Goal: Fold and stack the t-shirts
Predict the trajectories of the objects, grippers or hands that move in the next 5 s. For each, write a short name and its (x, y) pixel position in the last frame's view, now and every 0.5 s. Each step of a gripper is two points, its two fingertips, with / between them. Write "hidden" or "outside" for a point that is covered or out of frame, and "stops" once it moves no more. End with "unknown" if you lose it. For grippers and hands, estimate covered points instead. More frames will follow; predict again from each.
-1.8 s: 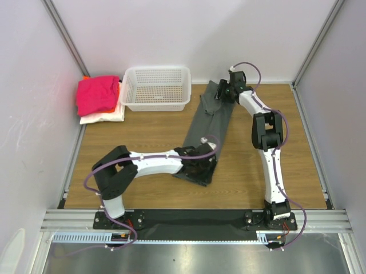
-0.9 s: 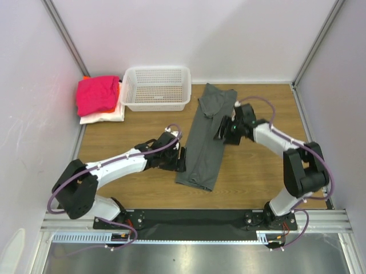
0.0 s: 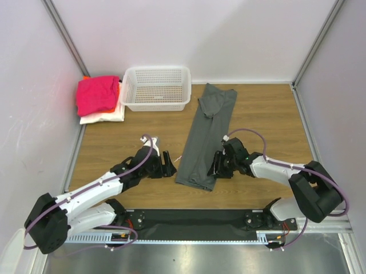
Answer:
dark grey t-shirt: (208, 137) (212, 137) (218, 139) (219, 140) (219, 140) (219, 140) (219, 140) (219, 140) (219, 139) (218, 132) (218, 125)
robot's left gripper: (162, 171)/(175, 170) (161, 171)/(174, 170) (167, 175)/(180, 175) (188, 181)/(201, 179) (198, 187)/(209, 183) (199, 190)/(209, 185) (200, 191)/(208, 187) (203, 190)/(204, 190) (204, 187)/(204, 187) (202, 166)/(202, 166) (202, 140)/(202, 140)
robot's right gripper: (208, 175)/(214, 177) (219, 172)/(226, 174) (232, 172)/(239, 176) (236, 167)/(247, 175) (241, 181)/(250, 188) (240, 184)/(246, 190) (240, 186)/(244, 190) (241, 188)/(241, 188) (239, 184)/(239, 184) (239, 162)/(239, 162) (235, 136)/(235, 136)

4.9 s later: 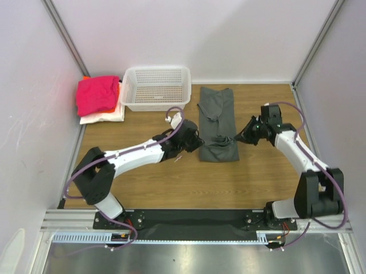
robot's left gripper: (203, 142)/(203, 142) (202, 128)/(202, 128) (203, 127)/(203, 127) (201, 129)/(201, 129) (199, 131)/(199, 131) (201, 126)/(201, 126) (196, 128)/(204, 123) (195, 119)/(206, 113) (198, 136)/(209, 127) (188, 139)/(199, 130) (187, 135)/(200, 128)
robot's right gripper: (235, 138)/(235, 138) (234, 125)/(234, 125) (233, 124)/(233, 124) (234, 126)/(234, 126) (233, 126)/(233, 126) (233, 123)/(233, 123) (230, 118)/(236, 122) (228, 109)/(237, 117) (219, 120)/(228, 131) (212, 117)/(222, 127) (213, 101)/(223, 111)

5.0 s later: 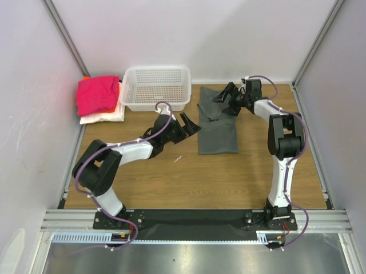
dark grey t-shirt: (217, 121) (217, 121) (217, 121) (217, 121) (217, 121) (217, 121) (217, 121) (217, 121) (217, 125) (215, 133) (210, 147)
robot's left gripper: (187, 135)/(200, 128) (204, 120)/(215, 113) (205, 122)/(217, 115) (198, 116)/(212, 111) (191, 153)/(206, 148) (195, 155)/(208, 149) (199, 154)/(209, 146) (201, 153)/(207, 147) (202, 152)/(202, 152) (195, 168)/(195, 168) (189, 174)/(189, 174)
robot's right gripper: (213, 101)/(223, 111) (226, 99)/(237, 107) (226, 113)/(237, 122) (230, 123)/(243, 132) (232, 148)/(243, 157) (233, 150)/(240, 155) (234, 149)/(237, 152) (235, 149)/(236, 150) (235, 151)/(235, 151) (234, 169)/(234, 169) (233, 174)/(233, 174)

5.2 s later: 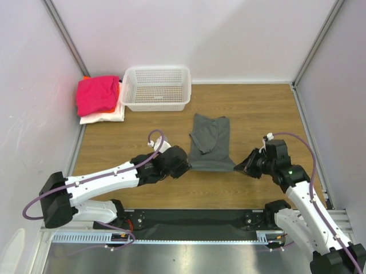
dark grey t-shirt: (210, 144) (210, 138) (211, 136) (211, 133) (212, 130) stops
robot's left gripper: (190, 166)/(190, 166) (191, 142)/(191, 142) (192, 126)/(192, 126) (193, 120)/(193, 120) (184, 122)/(194, 110) (194, 107)/(203, 99) (200, 114)/(209, 106) (198, 115)/(205, 106) (196, 107)/(206, 99) (187, 117)/(200, 111) (189, 130)/(203, 126)
robot's right gripper: (235, 168)/(235, 168) (236, 145)/(236, 145) (232, 126)/(232, 126) (231, 118)/(231, 118) (226, 106)/(234, 113) (224, 103)/(232, 108) (220, 110)/(229, 116) (220, 110)/(228, 116) (223, 105)/(233, 112) (225, 130)/(232, 134) (228, 141)/(229, 141)

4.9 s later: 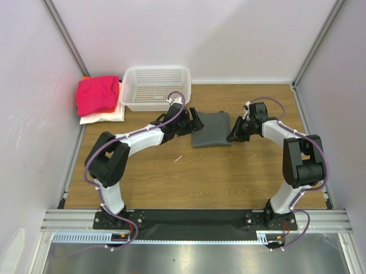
dark grey t-shirt: (212, 130) (212, 130) (212, 130) (212, 130) (214, 129) (194, 140) (153, 141) (134, 136) (133, 88) (116, 70) (101, 87)
robot's left gripper: (189, 130)/(203, 126) (189, 130)/(203, 126) (189, 135)/(203, 131) (194, 132)/(207, 127) (201, 131)/(201, 131) (180, 141)/(180, 141) (145, 136)/(145, 136) (128, 127)/(128, 127) (122, 80)/(122, 80) (111, 66)/(111, 66) (90, 73)/(90, 73)
robot's right gripper: (228, 139)/(229, 140) (230, 140)/(231, 140) (235, 115)/(243, 119) (241, 118)/(249, 122) (247, 118)/(254, 123) (248, 122)/(259, 128) (247, 122)/(257, 129) (246, 114)/(256, 122) (246, 111)/(255, 119) (246, 110)/(256, 118) (245, 106)/(254, 114)

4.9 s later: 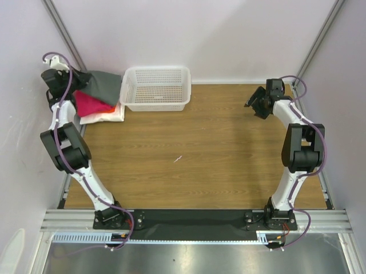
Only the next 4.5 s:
robot's left gripper: (91, 75)/(91, 75) (85, 84)/(85, 84) (79, 89)/(93, 85) (95, 76)/(111, 71) (99, 89)/(114, 85) (99, 90)/(116, 87) (87, 79)/(108, 74) (95, 138)/(114, 133) (94, 151)/(111, 141) (94, 154)/(110, 143)
robot's right gripper: (245, 106)/(255, 114) (243, 106)/(253, 114) (240, 105)/(250, 112) (238, 105)/(248, 113) (238, 107)/(247, 114) (237, 92)/(250, 102) (260, 69)/(276, 79) (258, 117)/(274, 126) (256, 129)/(270, 139) (257, 126)/(271, 136)

